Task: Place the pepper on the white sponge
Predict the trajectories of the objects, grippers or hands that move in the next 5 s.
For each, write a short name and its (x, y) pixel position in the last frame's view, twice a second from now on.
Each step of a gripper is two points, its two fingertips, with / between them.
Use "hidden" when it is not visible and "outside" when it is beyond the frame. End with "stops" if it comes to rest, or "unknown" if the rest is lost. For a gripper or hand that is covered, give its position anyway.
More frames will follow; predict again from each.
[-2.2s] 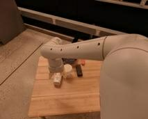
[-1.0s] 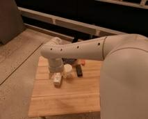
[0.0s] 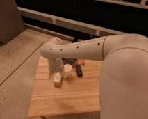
robot's right gripper: (52, 78)/(66, 77) (54, 68)/(68, 66) (60, 56)/(74, 54) (61, 56)/(75, 54) (71, 55)/(84, 53) (81, 51)/(94, 50) (83, 51)/(96, 50) (85, 51)/(97, 50) (83, 53)/(94, 52) (84, 55)/(94, 53) (85, 55)/(95, 53)

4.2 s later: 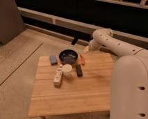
red chili pepper: (83, 60) (83, 60) (83, 60) (83, 60) (83, 60) (83, 60) (84, 58) (85, 54) (78, 49) (67, 50) (57, 53)
robot's right gripper: (84, 53)/(94, 52) (85, 55)/(95, 53) (84, 56)/(94, 54) (81, 61)/(90, 58) (80, 63)/(89, 60) (78, 63)/(85, 60) (82, 61)/(83, 61) (86, 54)/(87, 54) (77, 48)/(78, 48) (65, 50)/(65, 50) (57, 55)/(57, 54)

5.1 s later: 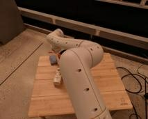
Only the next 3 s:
red chili pepper: (55, 54) (54, 55) (53, 56) stops
robot's right gripper: (56, 55)/(56, 55) (52, 58)/(52, 57) (52, 57)/(53, 56) (53, 58)/(54, 57) (53, 58)/(54, 57) (52, 61)/(56, 54) (51, 62)/(56, 53)

